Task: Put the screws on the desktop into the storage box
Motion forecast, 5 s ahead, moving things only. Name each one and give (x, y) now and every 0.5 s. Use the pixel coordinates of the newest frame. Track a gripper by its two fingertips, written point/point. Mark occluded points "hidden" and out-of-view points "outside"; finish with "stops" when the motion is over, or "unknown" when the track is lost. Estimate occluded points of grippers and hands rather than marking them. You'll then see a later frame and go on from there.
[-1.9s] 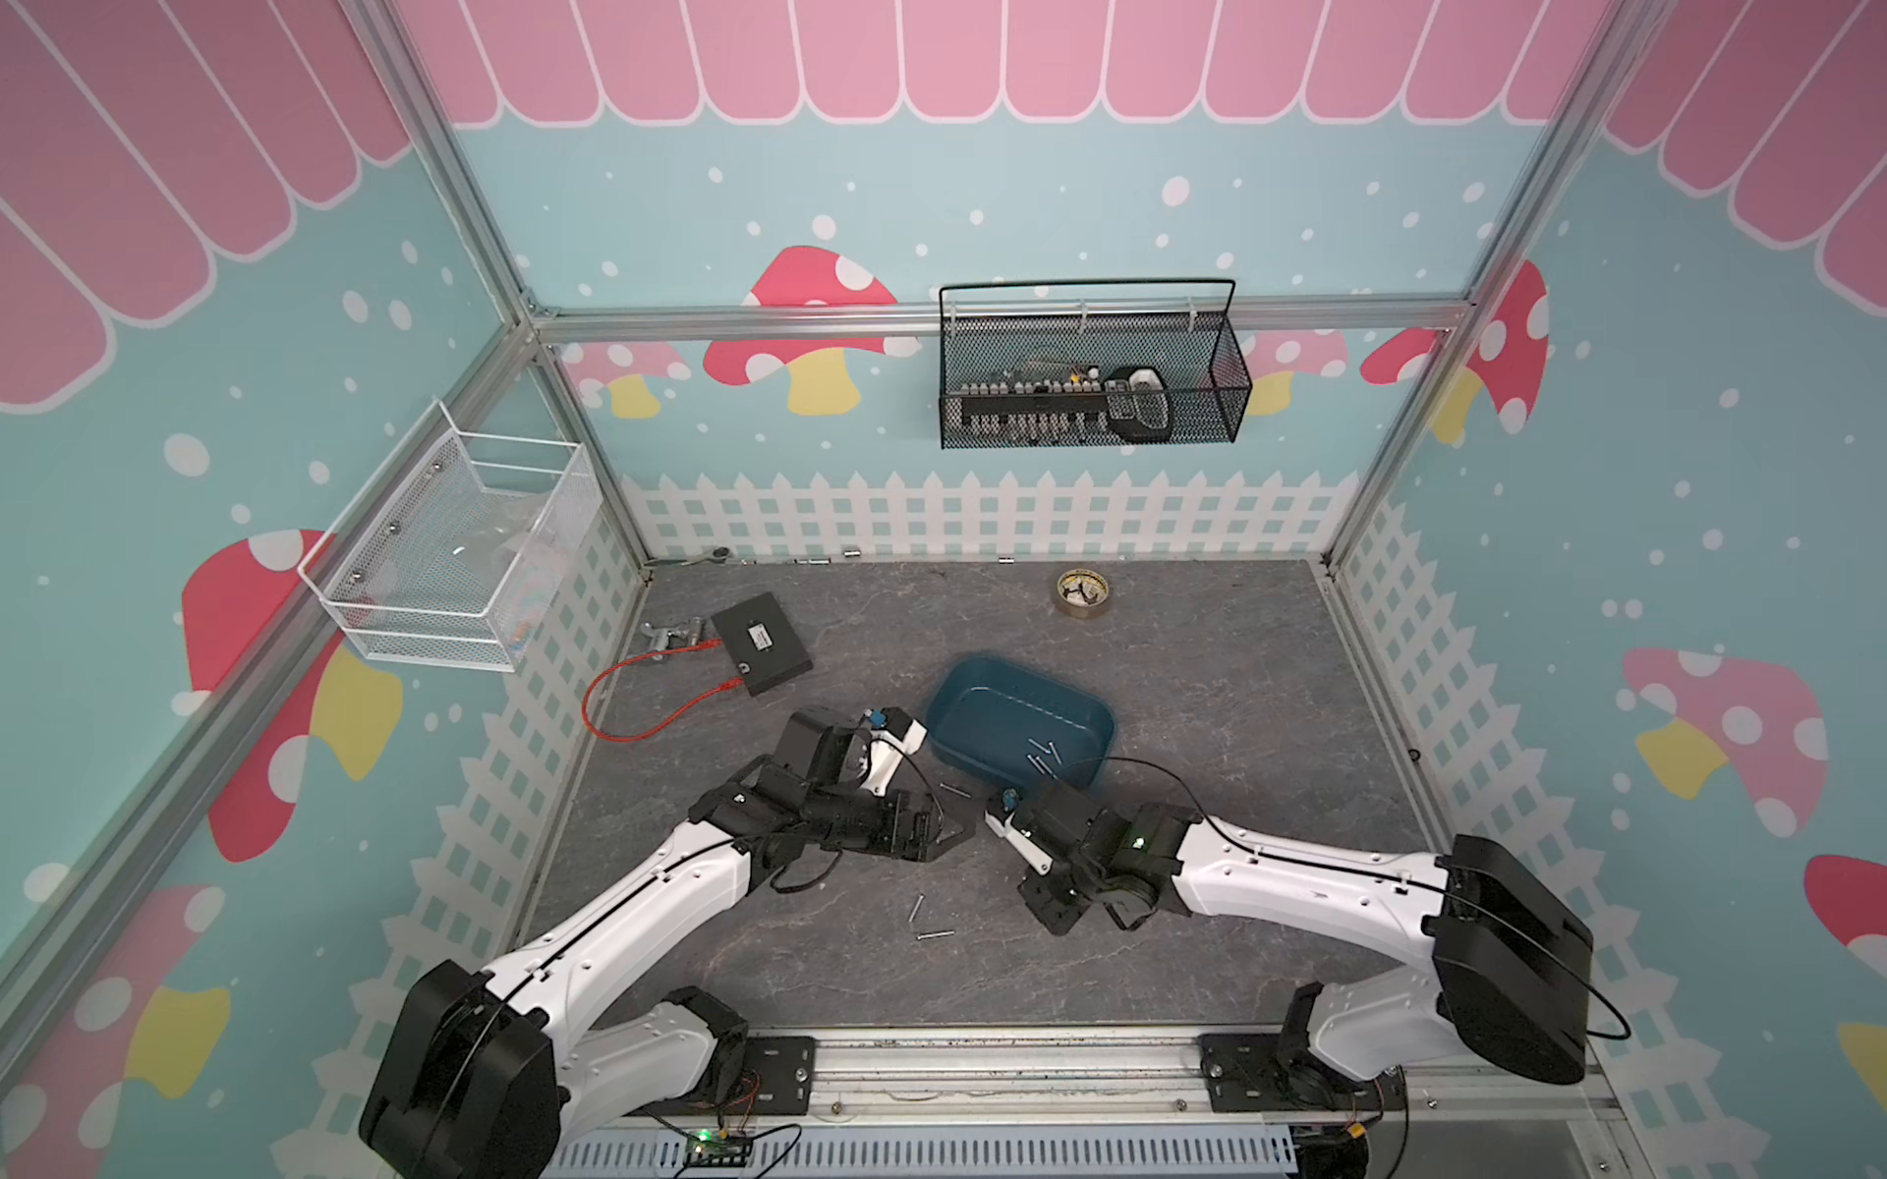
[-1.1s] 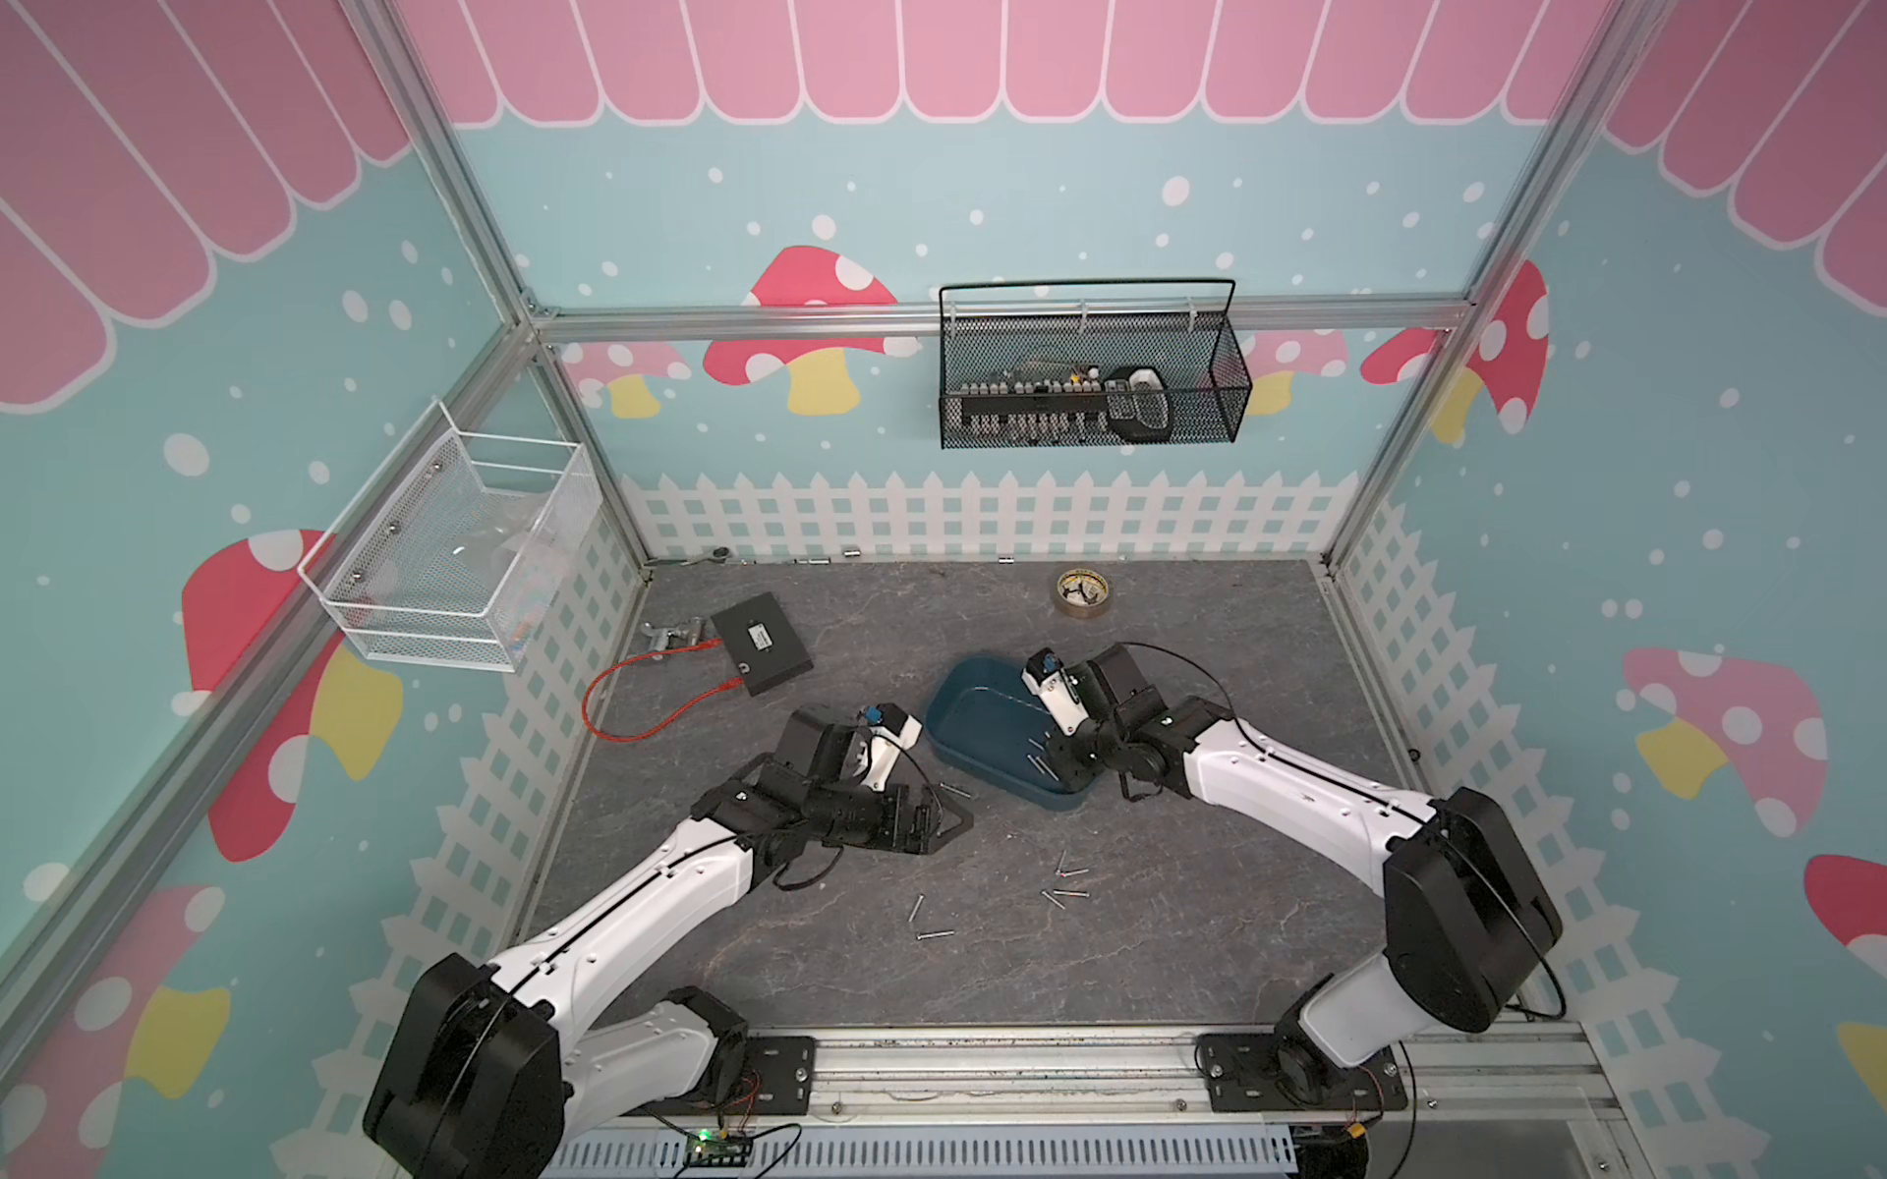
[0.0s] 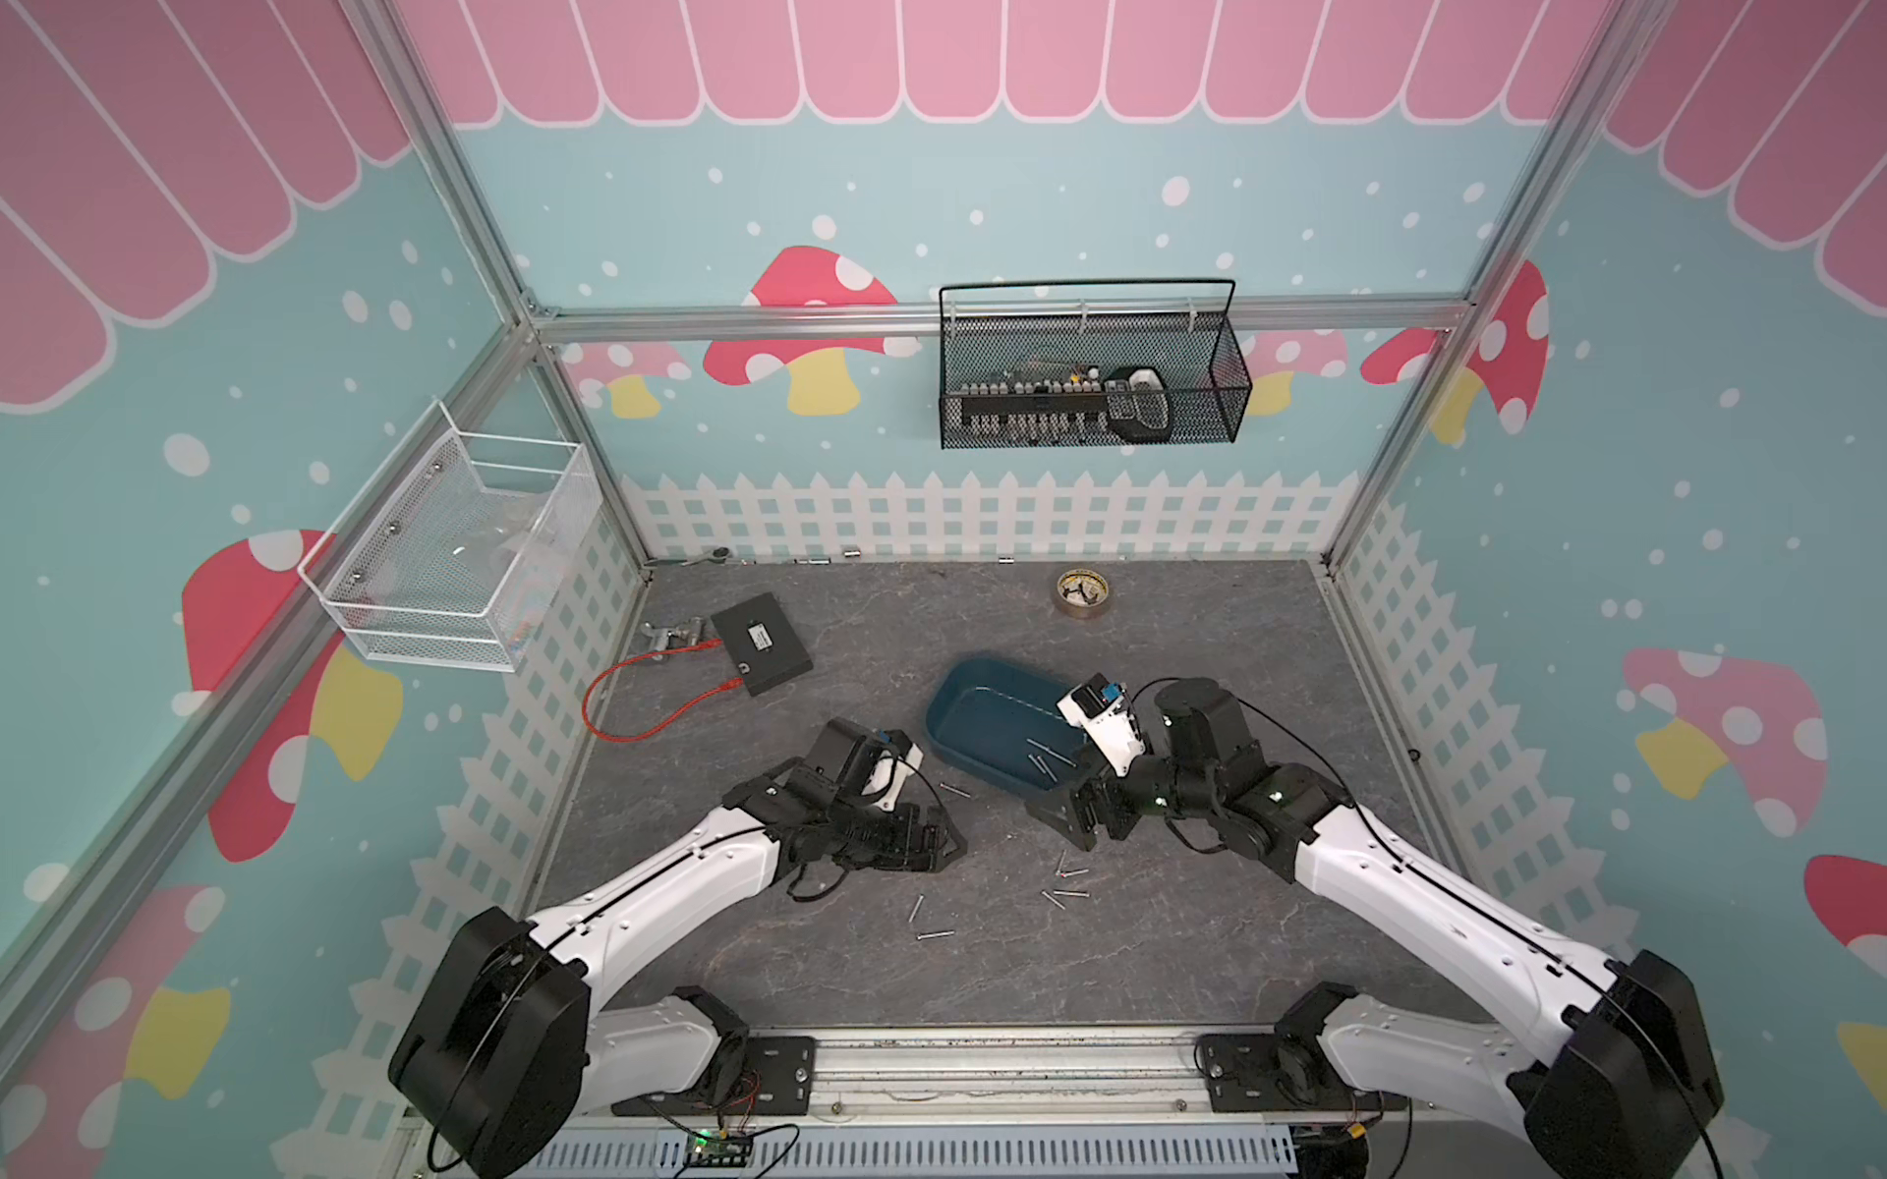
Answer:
silver screw: (917, 911) (917, 911) (917, 911) (917, 911) hidden hidden hidden hidden hidden (1041, 731) (1036, 726)
robot's left gripper: (904, 849)/(964, 849) (899, 878)/(951, 880) (909, 902)/(939, 905) (914, 903)/(931, 907) (920, 906)/(927, 908) (930, 908)/(934, 909) (951, 880)/(955, 880) (980, 800)/(984, 800) (1008, 747)/(1013, 746) (975, 738)/(1027, 729) (943, 755)/(1000, 752)
robot's right gripper: (1029, 805)/(1072, 759) (1038, 848)/(1075, 804) (1040, 845)/(1079, 802) (1041, 844)/(1081, 801) (1047, 845)/(1089, 802) (1049, 842)/(1092, 799) (1053, 841)/(1098, 798) (1060, 821)/(1107, 778) (1070, 795)/(1125, 757) (1072, 792)/(1130, 756) (1074, 807)/(1131, 775)

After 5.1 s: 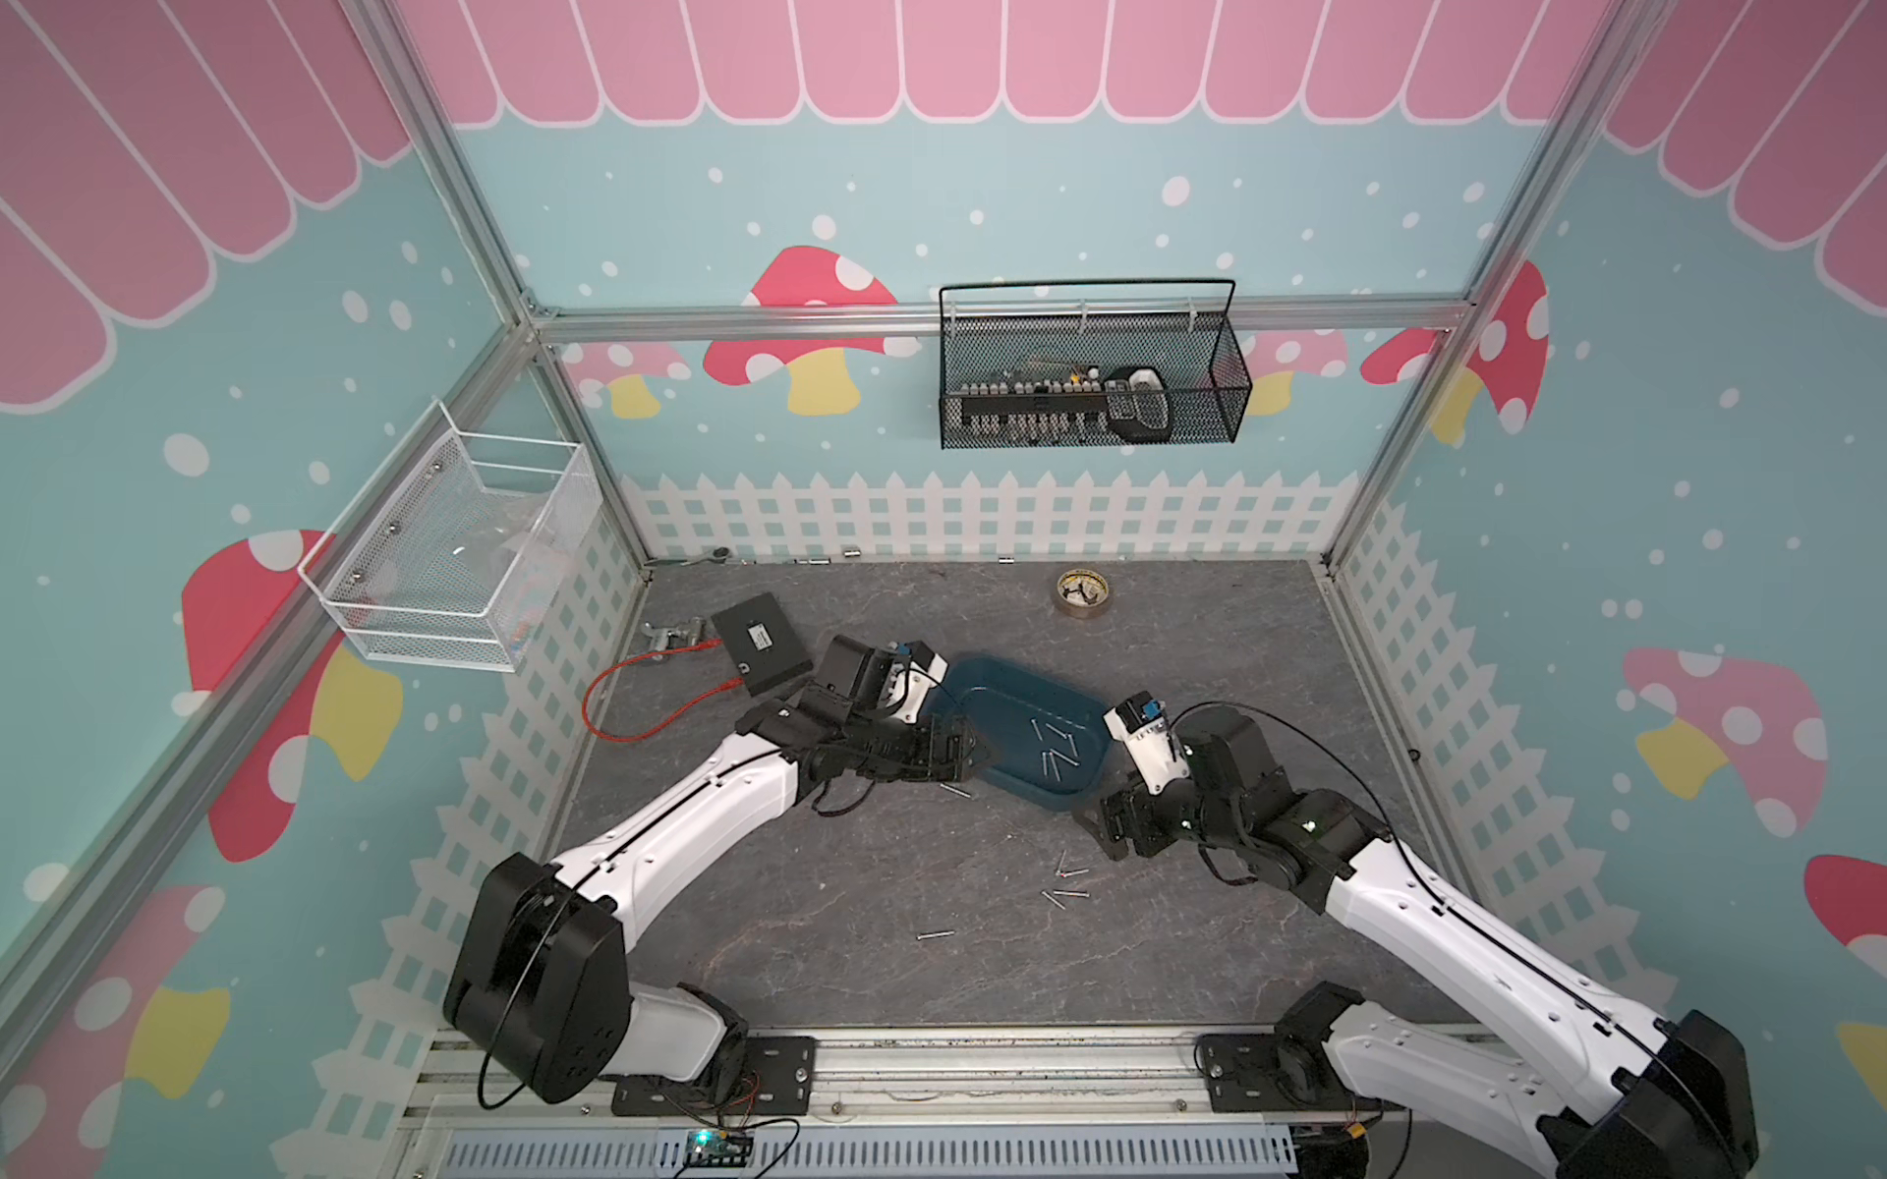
robot's left gripper: (938, 759)/(995, 757) (918, 796)/(973, 798) (914, 805)/(967, 810) stops
robot's right gripper: (1075, 811)/(1130, 781) (1064, 853)/(1109, 827) (1055, 887)/(1083, 868) (1063, 894)/(1085, 879) (1072, 901)/(1092, 886) (1068, 894)/(1084, 881) (1065, 904)/(1079, 891) (1064, 907)/(1075, 897) (1065, 904)/(1070, 900) (1046, 839)/(1050, 837) (1047, 749)/(1051, 747)

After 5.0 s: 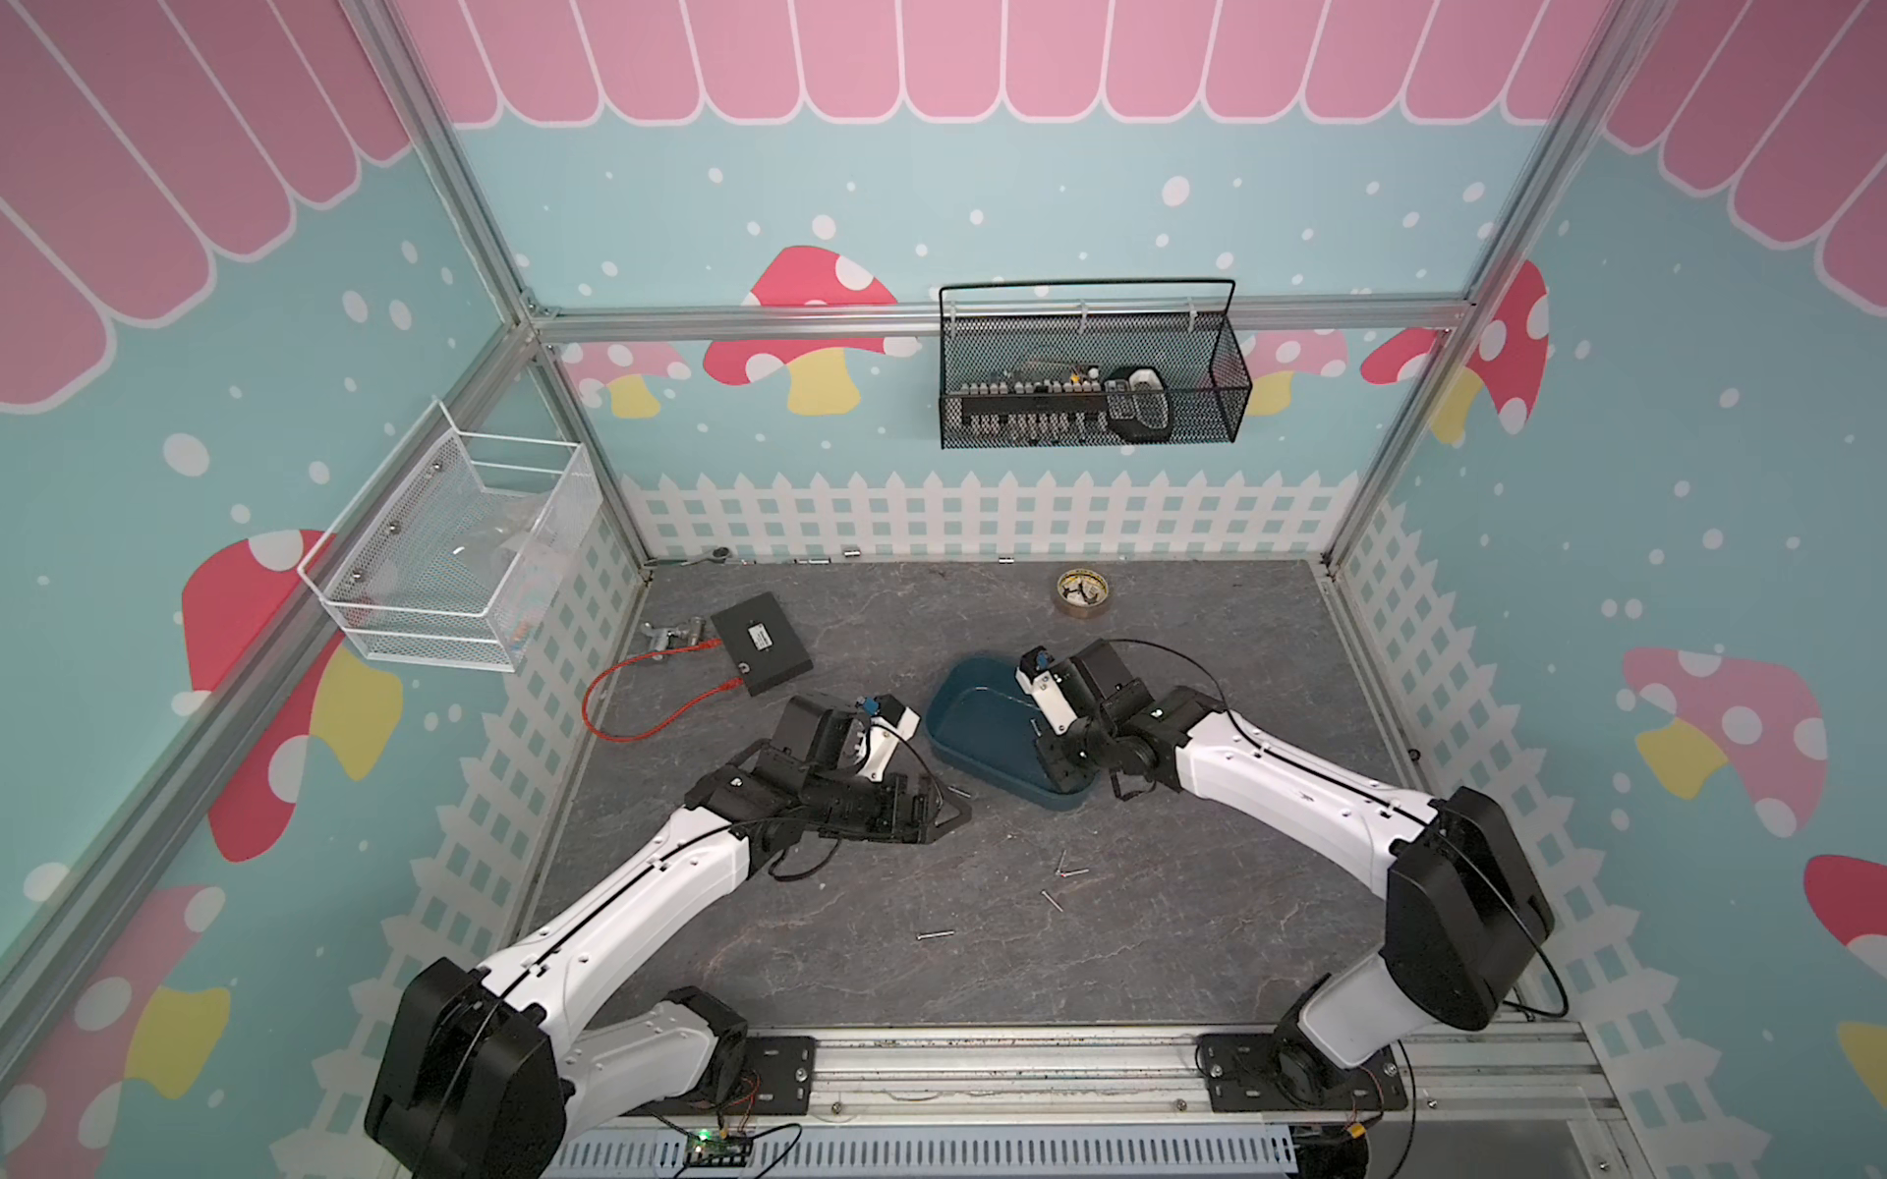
silver screw: (938, 934) (938, 934) (938, 934) (938, 934) (938, 934) hidden hidden hidden (935, 899) (955, 852) hidden
robot's left gripper: (916, 815)/(968, 815) (915, 824)/(971, 823) (921, 857)/(984, 864) (923, 894)/(982, 913) (929, 914)/(971, 938) (921, 922)/(950, 943) (930, 926)/(945, 937) (937, 929)/(940, 931) (945, 890)/(947, 891) (979, 791)/(982, 791) (1008, 741)/(1010, 741)
robot's right gripper: (1047, 749)/(1051, 747) (1030, 747)/(1079, 716) (1026, 808)/(1069, 761) (1040, 857)/(1075, 811) (1051, 861)/(1085, 814) (1054, 861)/(1089, 814) (1055, 860)/(1090, 815) (1056, 861)/(1091, 816) (1062, 861)/(1098, 816) (1072, 831)/(1115, 783) (1075, 797)/(1125, 753)

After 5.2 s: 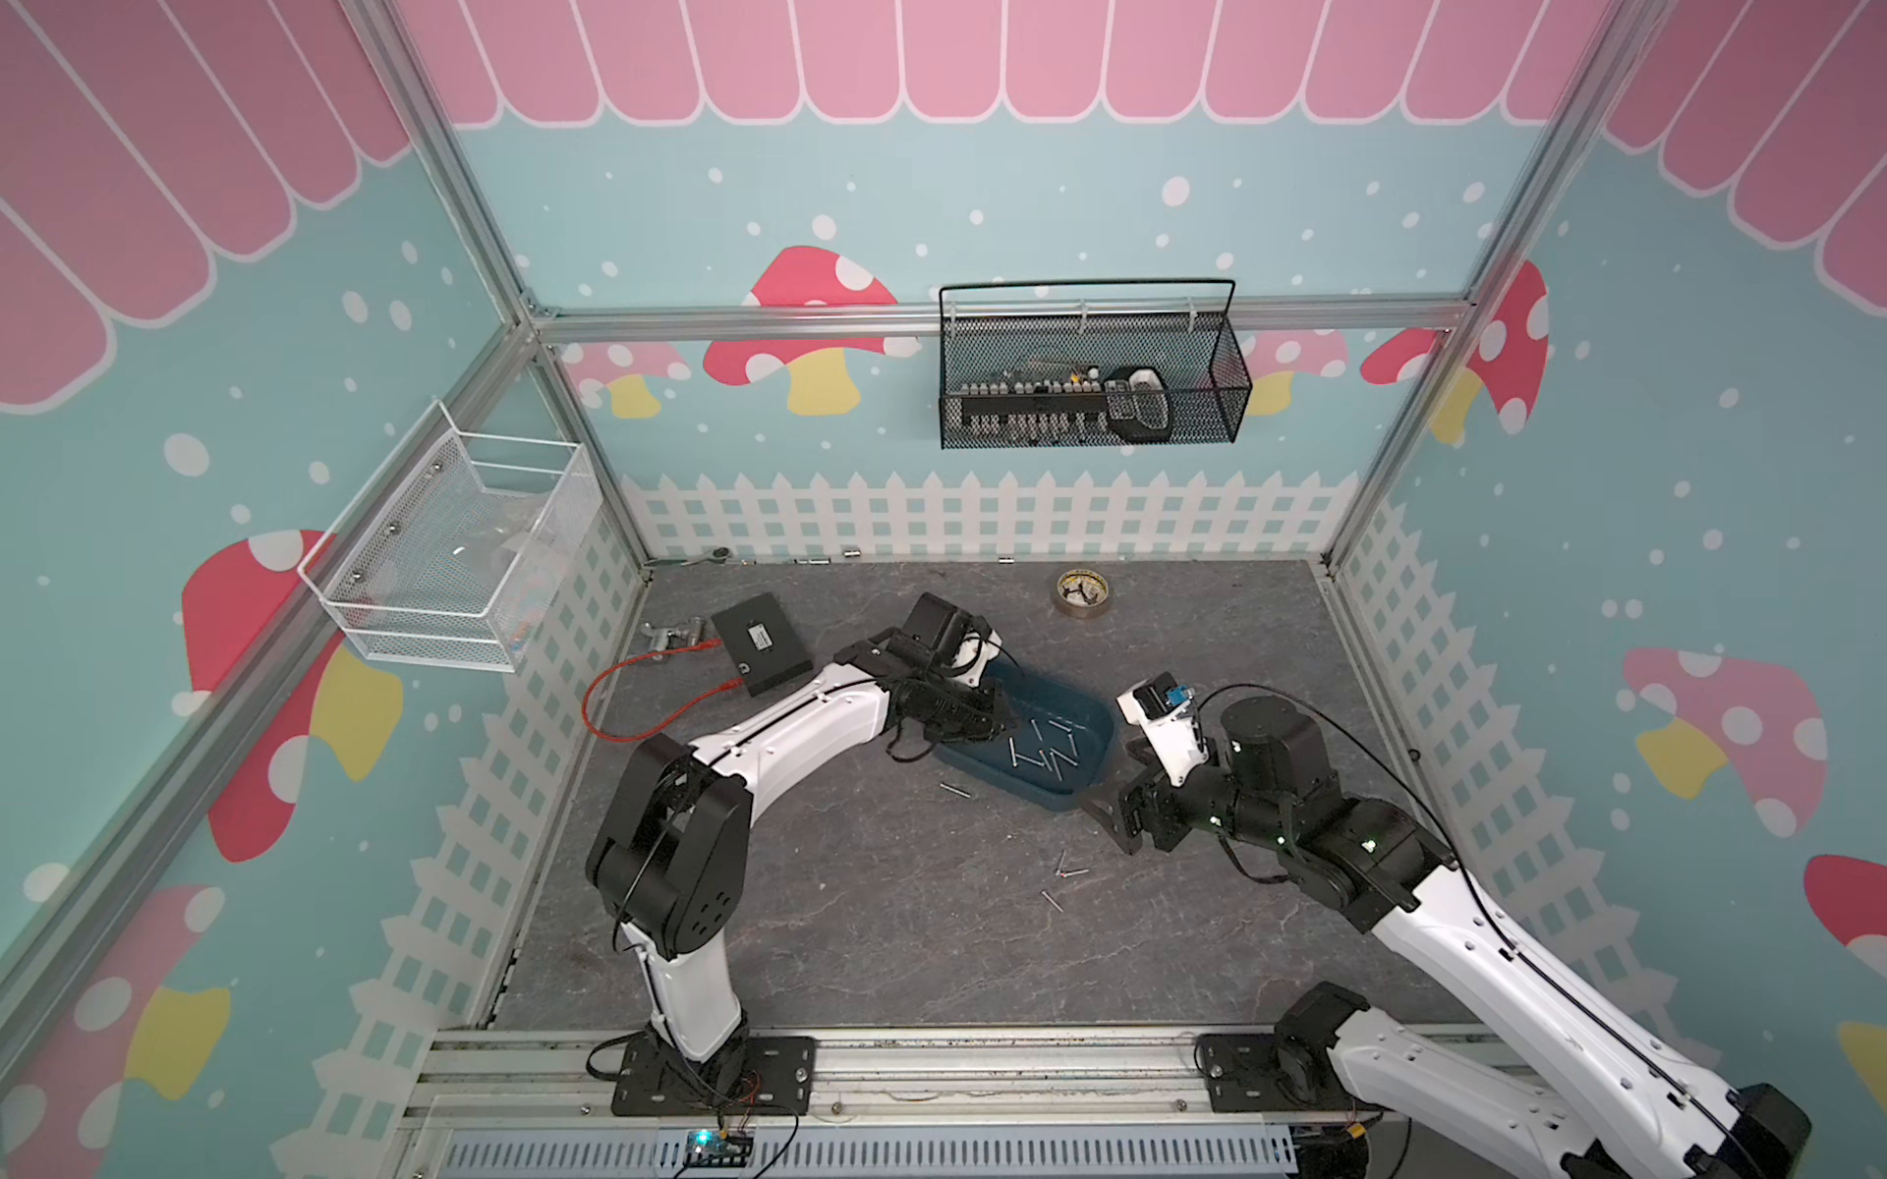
robot's left gripper: (1004, 730)/(1020, 729) (956, 719)/(1012, 712) (924, 772)/(982, 775) (915, 821)/(969, 825) (918, 832)/(969, 839) stops
robot's right gripper: (1076, 794)/(1129, 750) (1079, 797)/(1135, 757) (1077, 813)/(1129, 782) (1051, 879)/(1100, 844) (1045, 903)/(1083, 875) (1049, 907)/(1074, 888) (1046, 907)/(1064, 893) (1042, 903)/(1053, 894) (1041, 900)/(1044, 897) (1022, 824)/(1024, 822) (1052, 759)/(1054, 757)

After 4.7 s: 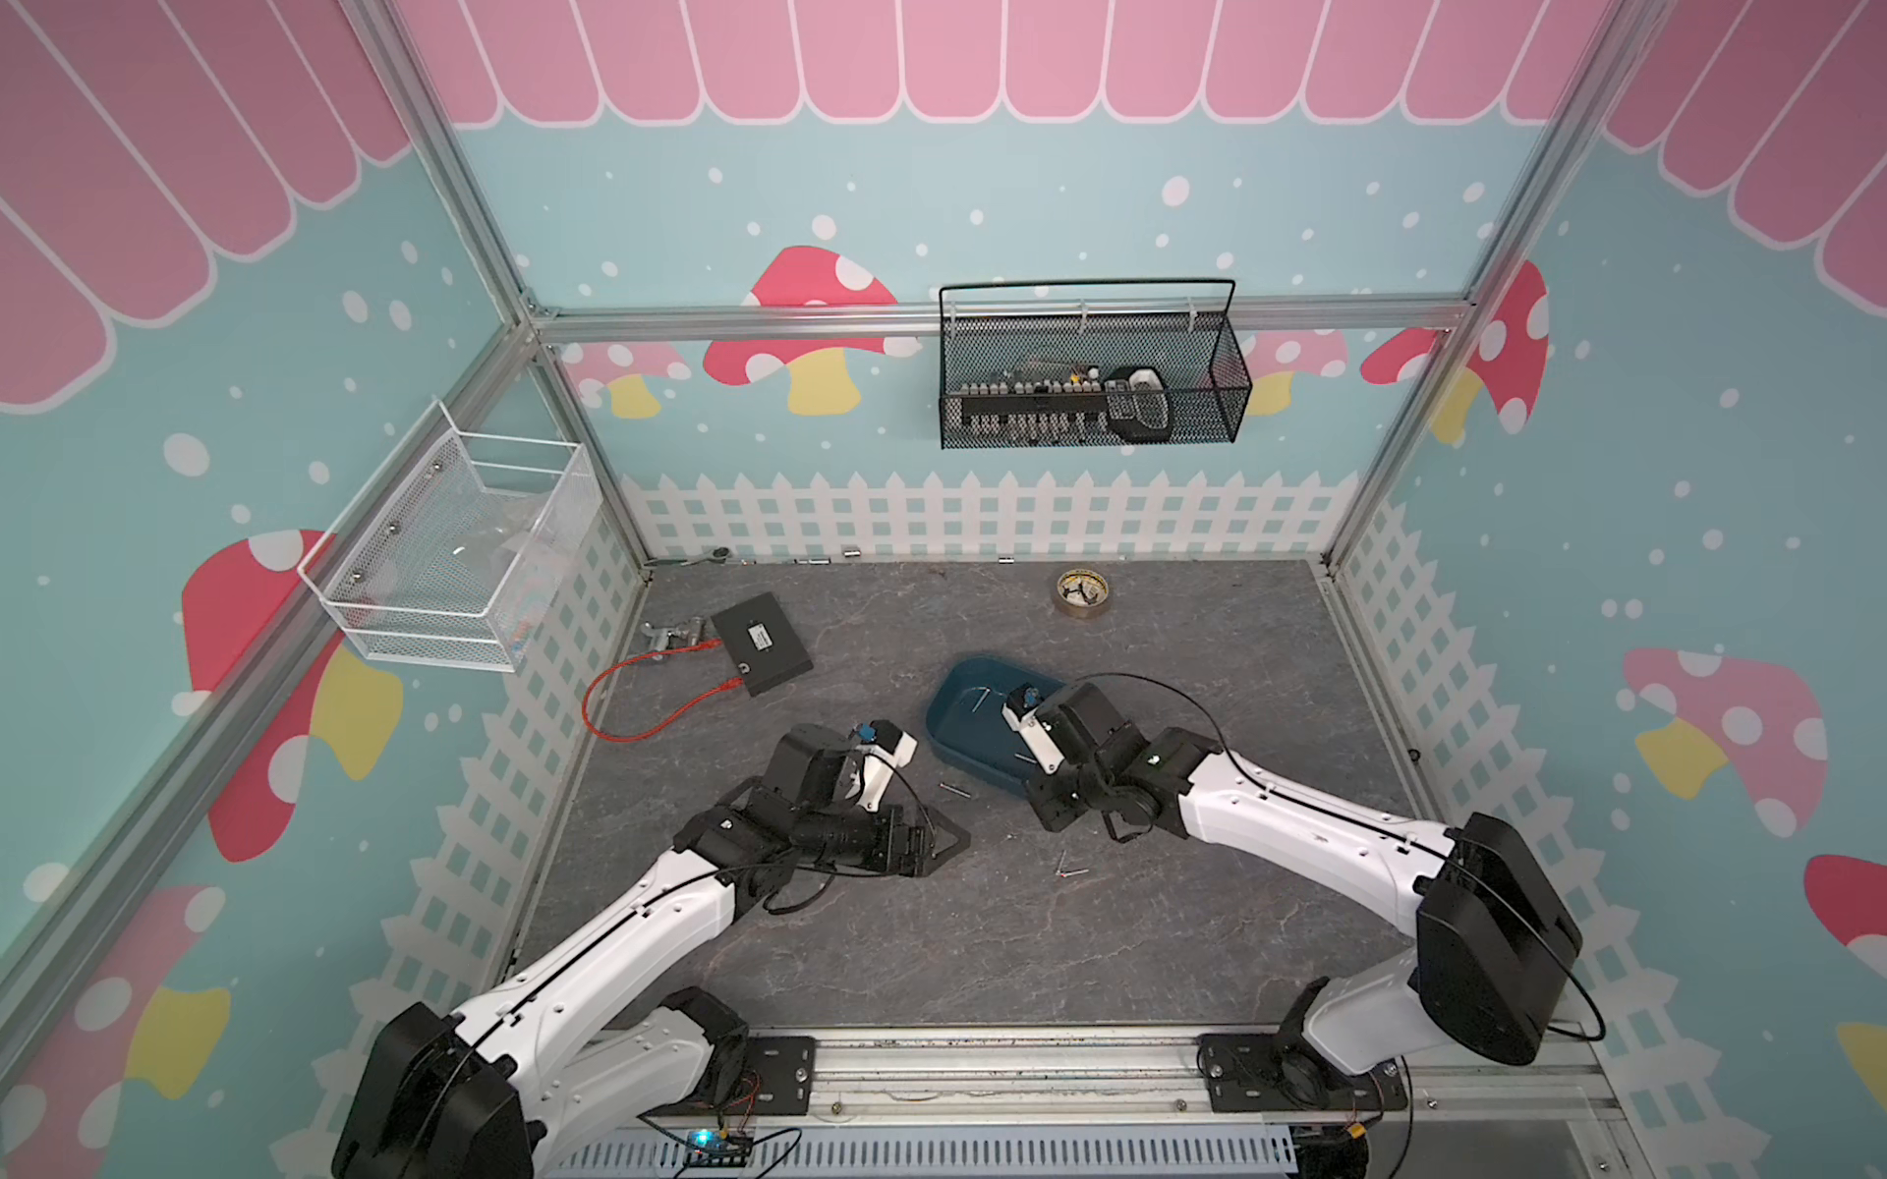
robot's left gripper: (914, 835)/(968, 842) (912, 837)/(967, 841) (909, 837)/(964, 837) (907, 826)/(961, 808) (917, 816)/(944, 797) (933, 790)/(953, 770) (944, 798)/(959, 782) stops
robot's right gripper: (1035, 783)/(1037, 781) (1049, 756)/(1064, 747) (1036, 767)/(1087, 731) (1042, 788)/(1098, 743) (1049, 795)/(1104, 749) stops

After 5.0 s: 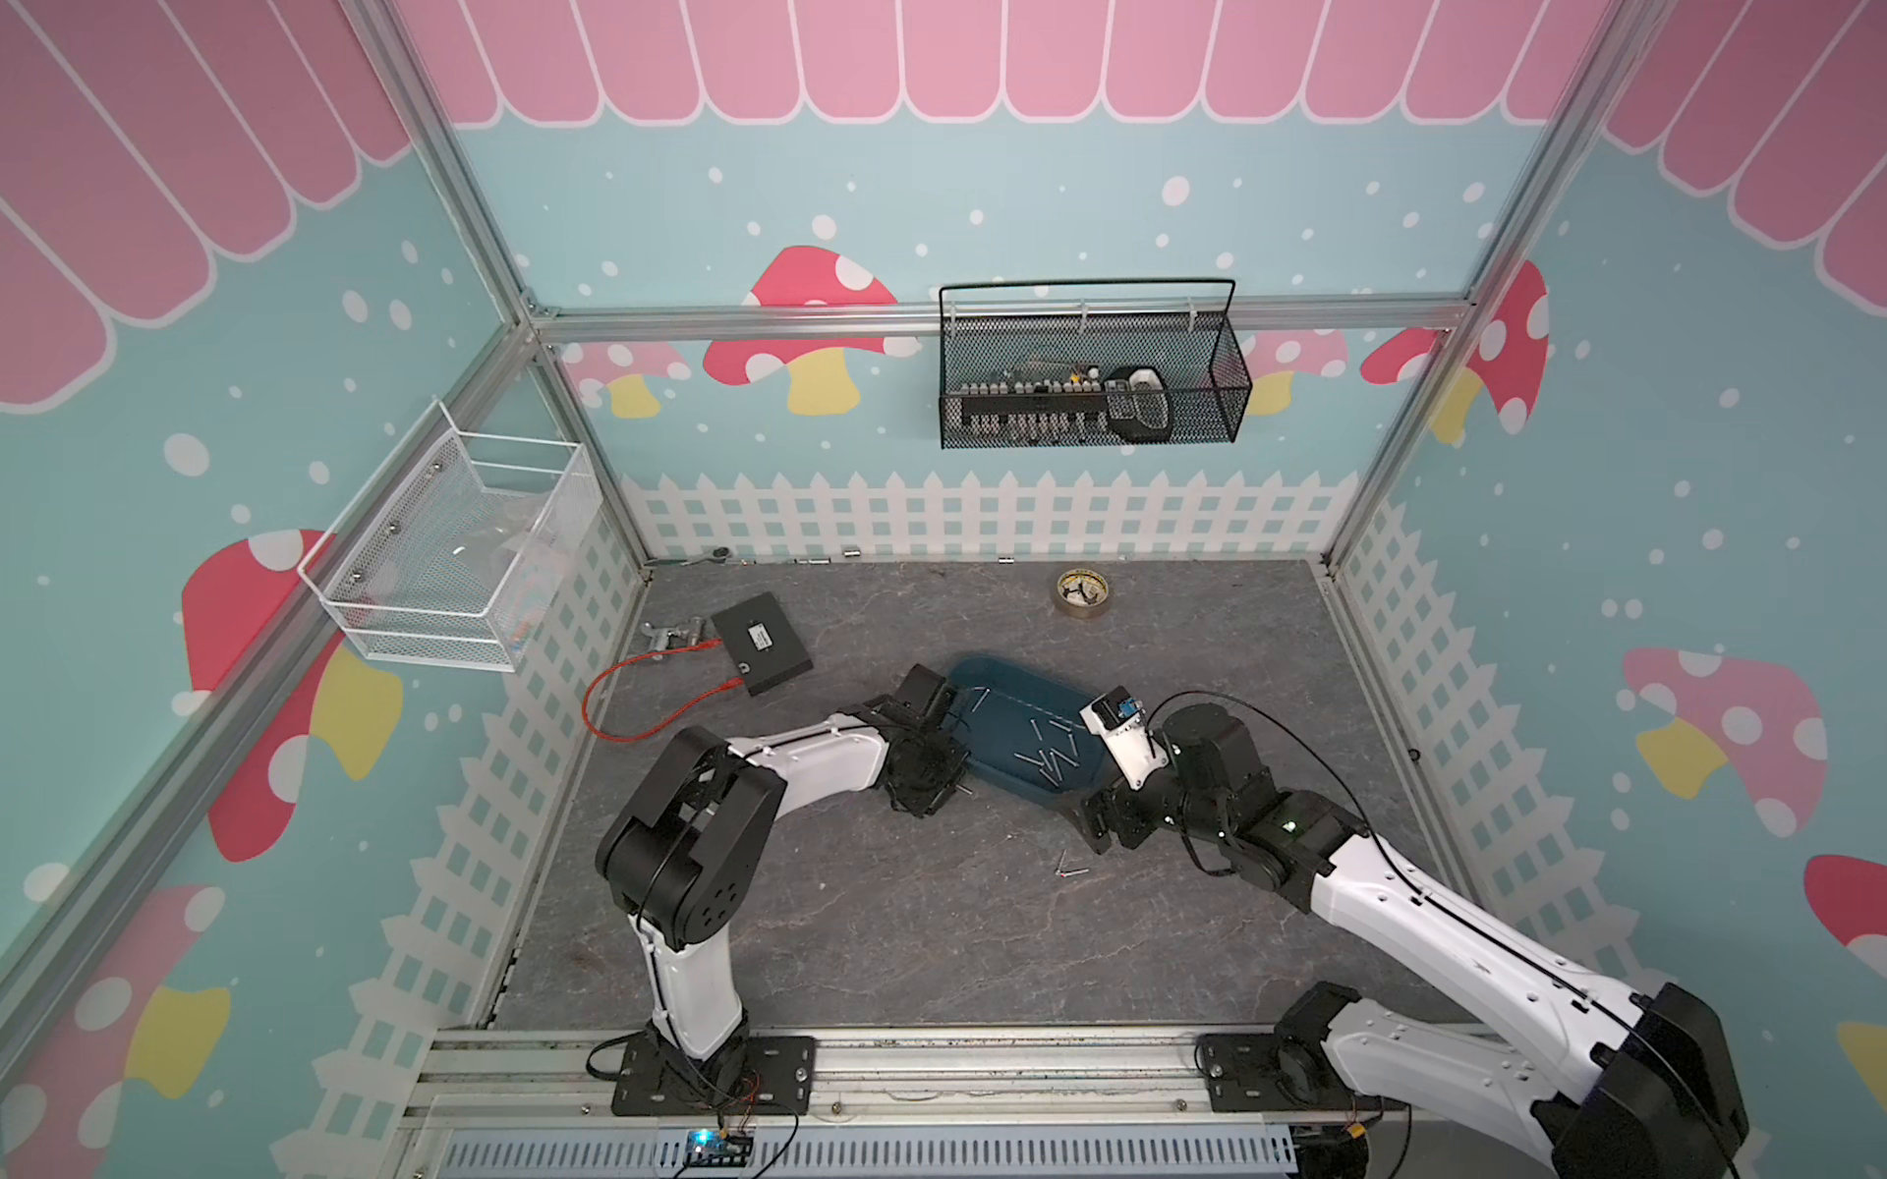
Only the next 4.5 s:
silver screw: hidden hidden hidden hidden (952, 787) (970, 768) (998, 750) (1014, 752) stops
robot's left gripper: (954, 789)/(961, 780) (953, 789)/(962, 777) (957, 784)/(960, 780) (945, 802)/(947, 800) (940, 802)/(942, 801) (972, 748)/(974, 746) (983, 736)/(995, 726) (975, 716)/(992, 706) (955, 726)/(980, 721) (947, 728)/(975, 739)

